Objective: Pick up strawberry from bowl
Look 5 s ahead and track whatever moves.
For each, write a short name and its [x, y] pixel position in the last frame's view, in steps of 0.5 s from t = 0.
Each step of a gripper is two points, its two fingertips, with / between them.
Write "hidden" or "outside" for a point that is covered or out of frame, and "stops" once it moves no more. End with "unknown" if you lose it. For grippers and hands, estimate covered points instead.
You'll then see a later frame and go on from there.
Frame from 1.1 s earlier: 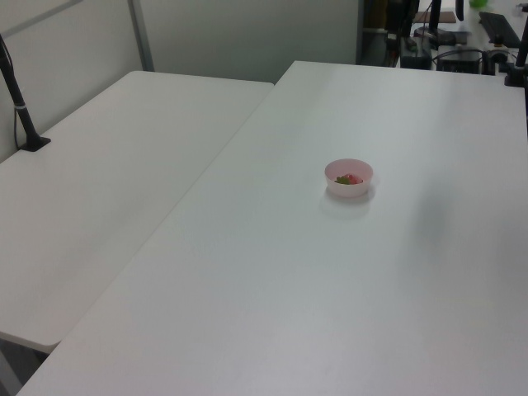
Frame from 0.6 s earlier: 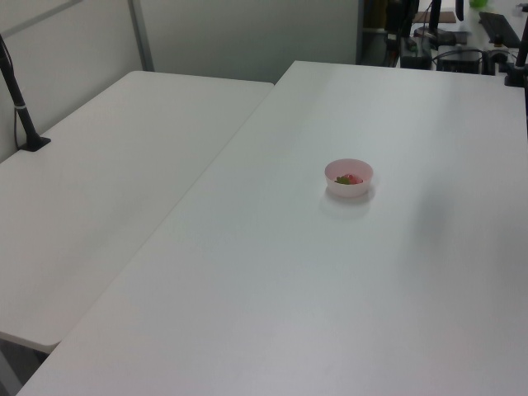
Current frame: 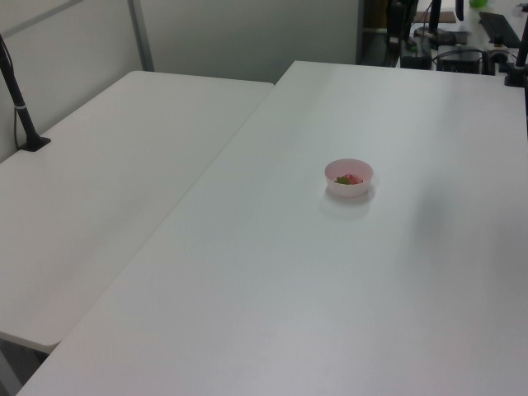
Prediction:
red strawberry with green leaves: [349, 181] [349, 181] [349, 181] [349, 181] [349, 180] [348, 179] [348, 177] [348, 177] [349, 178] [349, 174] [368, 148]
gripper: [403, 41]/[394, 54] [385, 86]/[393, 102] [356, 131]/[364, 149] [354, 160]/[357, 179] [354, 168]/[356, 185] [353, 174]/[354, 185] [353, 161]/[354, 171] [352, 165]/[350, 177] [352, 175]/[348, 186] [350, 177]/[346, 185] [367, 140]/[363, 148]

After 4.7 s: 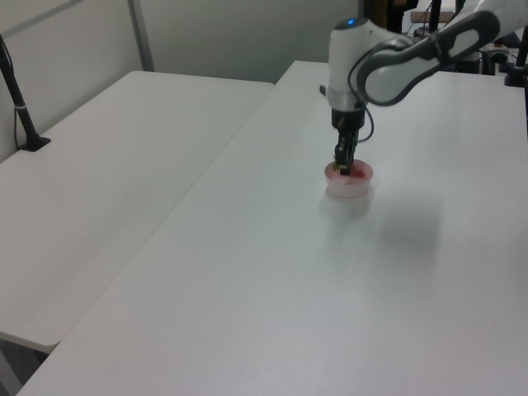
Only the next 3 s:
red strawberry with green leaves: [350, 170] [386, 127] [411, 144] [419, 152] stops
gripper: [350, 166]/[346, 174] [385, 125]/[383, 132] [409, 142]/[409, 150] [416, 143]/[416, 157] [410, 93]/[404, 112] [414, 55]/[397, 68] [397, 59]/[379, 71]

